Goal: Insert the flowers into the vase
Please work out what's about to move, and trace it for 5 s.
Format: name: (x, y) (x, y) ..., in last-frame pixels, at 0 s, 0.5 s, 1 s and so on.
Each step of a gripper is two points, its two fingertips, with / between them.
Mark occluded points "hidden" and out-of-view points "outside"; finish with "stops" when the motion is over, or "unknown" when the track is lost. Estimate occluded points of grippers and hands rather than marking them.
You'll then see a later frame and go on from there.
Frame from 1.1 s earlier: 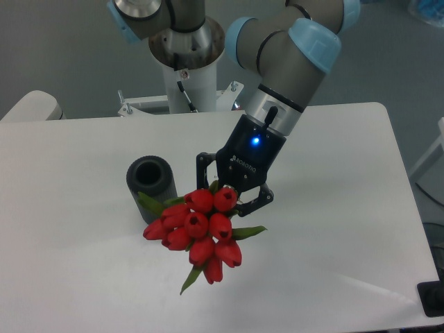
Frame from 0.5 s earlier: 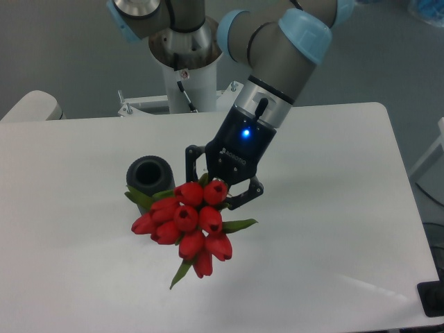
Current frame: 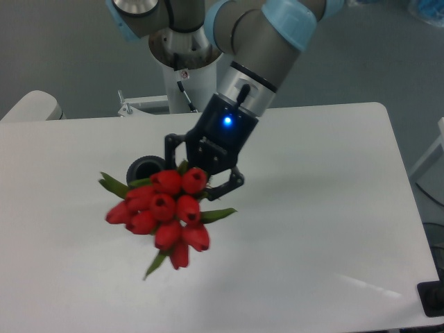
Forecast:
red tulip bouquet: (166, 212) (127, 175) (113, 143) (111, 133) (110, 133) (110, 135) (112, 143) (116, 150) (120, 155) (126, 160) (143, 167)
gripper: (180, 214)/(168, 206) (136, 191)/(125, 180) (117, 164)/(108, 152) (113, 154)/(105, 143) (111, 155)/(103, 144) (115, 159)/(107, 149) (118, 168)/(112, 158) (123, 173)/(116, 163) (126, 177)/(120, 168) (132, 183)/(122, 169) (151, 189)/(127, 157)

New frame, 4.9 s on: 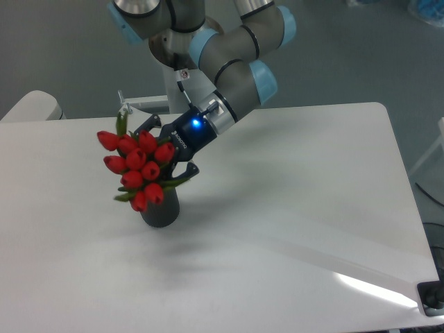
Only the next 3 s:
red tulip bouquet: (142, 167) (147, 167) (151, 166) stops
gripper: (150, 189)/(127, 158) (167, 190)/(140, 156) (174, 188)/(146, 156) (186, 182)/(156, 154) (243, 175)/(207, 153) (320, 156)/(274, 142) (359, 149)/(316, 137)

